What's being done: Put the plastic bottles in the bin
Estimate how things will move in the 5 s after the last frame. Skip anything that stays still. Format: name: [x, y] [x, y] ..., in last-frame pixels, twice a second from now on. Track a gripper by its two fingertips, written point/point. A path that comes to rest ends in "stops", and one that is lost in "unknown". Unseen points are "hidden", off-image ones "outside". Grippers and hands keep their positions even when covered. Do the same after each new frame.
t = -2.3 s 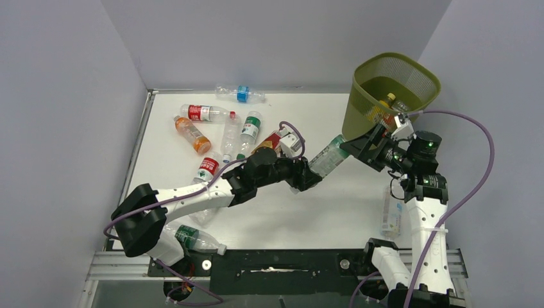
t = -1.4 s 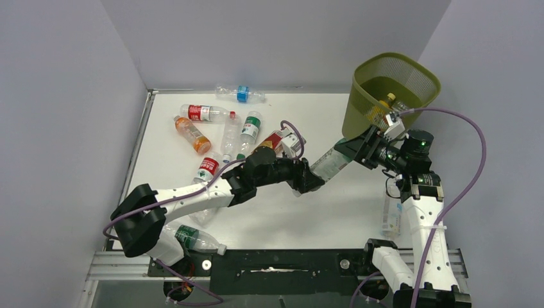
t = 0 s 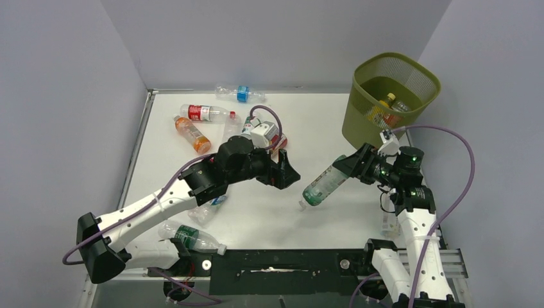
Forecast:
clear bottle with green label and white cap: [326, 181] [351, 122] [378, 78] [403, 58] [398, 83] [389, 113] stops
robot's left gripper: [280, 167]/[299, 176] [270, 171]/[289, 179] [263, 175]/[282, 184] [260, 176]/[278, 186] [262, 176]/[281, 185] [263, 176]/[281, 186] [262, 176]/[280, 186] [260, 180]/[278, 189] [261, 184]/[279, 191] [263, 185]/[281, 192] [265, 189]/[283, 196]
robot's right gripper: [335, 164]/[345, 168] [353, 106]/[366, 109] [394, 57]/[408, 63] [422, 42]/[437, 49] [417, 45]/[436, 56] [401, 55]/[426, 65] [385, 81]/[415, 86] [360, 143]/[385, 148] [355, 168]/[379, 174] [370, 173]/[396, 186] [378, 173]/[404, 187]

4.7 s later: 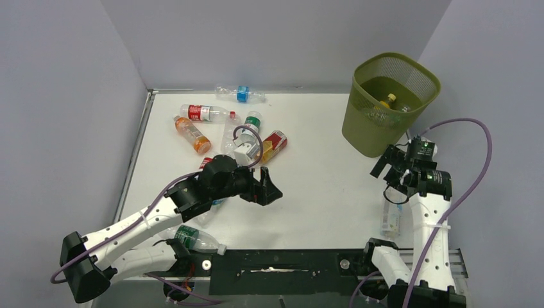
clear bottle with white label: [392, 212] [392, 212] [392, 212] [392, 212] [389, 211] [385, 209] [374, 207] [361, 204] [348, 203] [343, 205] [343, 201]
robot's left gripper: [263, 186]/[282, 193] [267, 188]/[284, 194] [262, 182]/[276, 187] [258, 180]/[271, 186] [257, 180]/[271, 186] [254, 184]/[268, 189] [249, 183]/[265, 186] [246, 184]/[264, 184] [246, 184]/[265, 183] stops
robot's right gripper: [375, 173]/[401, 188] [377, 176]/[403, 191] [372, 193]/[395, 210] [380, 192]/[400, 212] [384, 193]/[403, 212] [379, 191]/[398, 210] [365, 193]/[383, 208] [355, 189]/[370, 202] [340, 188]/[354, 199] [335, 190]/[349, 199] [335, 191]/[350, 199]

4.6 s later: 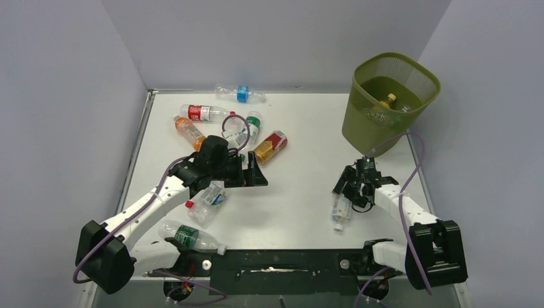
clear bottle with white label: [343, 205] [343, 199] [348, 178] [366, 138] [393, 92] [411, 68] [411, 50] [383, 72] [368, 96] stops
robot's left gripper: [248, 184]/[267, 182] [249, 182]/[267, 181] [247, 178]/[265, 177] [243, 179]/[262, 179] [241, 183]/[259, 183] [240, 183]/[259, 184] [238, 183]/[257, 184] [238, 178]/[257, 179] [239, 175]/[257, 175] [236, 171]/[255, 171] [233, 173]/[252, 174]
robot's right gripper: [334, 192]/[349, 200] [335, 188]/[350, 196] [337, 163]/[353, 170] [350, 118]/[368, 125] [386, 75]/[405, 85] [407, 50]/[422, 63] [414, 29]/[429, 40] [389, 34]/[414, 45] [406, 32]/[435, 45] [377, 77]/[404, 84] [340, 127]/[362, 131]

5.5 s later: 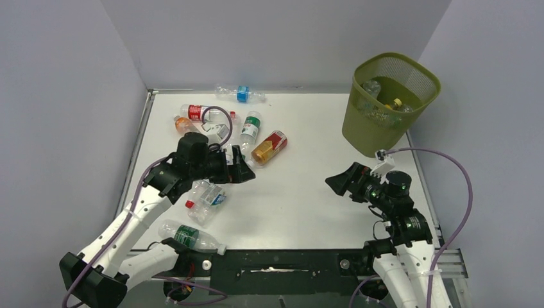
bottle with red and gold label: [269, 148] [269, 148] [269, 148] [269, 148] [269, 148] [278, 148] [281, 149] [292, 152] [297, 161] stops
robot's left gripper: [234, 175]/[254, 175] [237, 176]/[257, 174] [250, 155]/[270, 154] [253, 144]/[273, 147] [254, 146]/[273, 154] [266, 155]/[277, 162] [268, 156]/[279, 163] [277, 161]/[288, 168] [282, 172]/[292, 179] [285, 172]/[294, 179] [286, 175]/[295, 181]
robot's right gripper: [327, 179]/[344, 184] [319, 185]/[336, 190] [314, 183]/[331, 187] [313, 171]/[330, 175] [314, 170]/[331, 175] [313, 172]/[330, 176] [312, 172]/[330, 177] [309, 170]/[324, 177] [309, 167]/[322, 174] [310, 160]/[320, 167] [309, 152]/[315, 158]

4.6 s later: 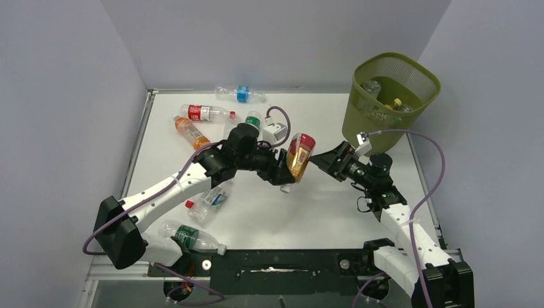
bottle with red and gold label: [298, 160] [299, 163] [304, 169] [304, 169] [319, 131] [354, 77] [383, 57] [406, 58] [404, 85] [396, 97] [394, 99]
robot's left gripper: [285, 172]/[294, 179] [287, 175]/[295, 182] [293, 183]/[300, 188] [293, 184]/[299, 188] [268, 164]/[280, 170] [257, 163]/[270, 170] [249, 164]/[263, 173] [245, 167]/[260, 175] [244, 166]/[259, 173] [236, 164]/[254, 168] [228, 157]/[248, 159]
robot's right gripper: [310, 158]/[319, 165] [308, 152]/[314, 159] [306, 152]/[311, 157] [306, 151]/[310, 154] [321, 114]/[329, 116] [371, 48]/[383, 52] [398, 31]/[416, 37] [421, 33]/[444, 41] [421, 32]/[452, 42] [406, 28]/[436, 36] [335, 81]/[359, 82]

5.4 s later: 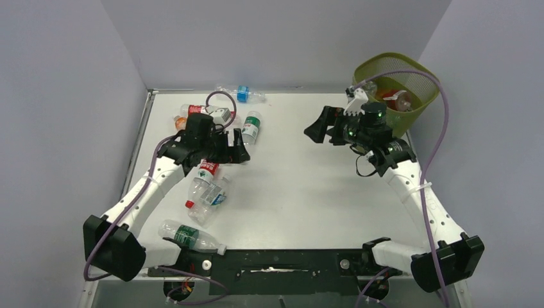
clear bottle with green label and green cap: [249, 134] [249, 134] [249, 134] [249, 134] [251, 134] [254, 134] [260, 142] [266, 152] [271, 159] [275, 163] [279, 170]
robot's left gripper: [229, 157]/[249, 157] [230, 137]/[251, 137] [227, 136]/[248, 138] [232, 138]/[252, 141] [237, 138]/[256, 141] [242, 137]/[259, 141] [246, 143]/[258, 146] [253, 155]/[264, 157] [260, 168]/[271, 171] [265, 170]/[276, 174] [269, 176]/[280, 180]
robot's right gripper: [305, 131]/[326, 131] [284, 182]/[303, 181] [286, 184]/[305, 184] [285, 183]/[304, 184] [285, 184]/[304, 185] [285, 183]/[304, 185] [286, 182]/[305, 183] [289, 165]/[307, 168] [286, 162]/[300, 165] [284, 161]/[298, 165] [284, 151]/[297, 155]

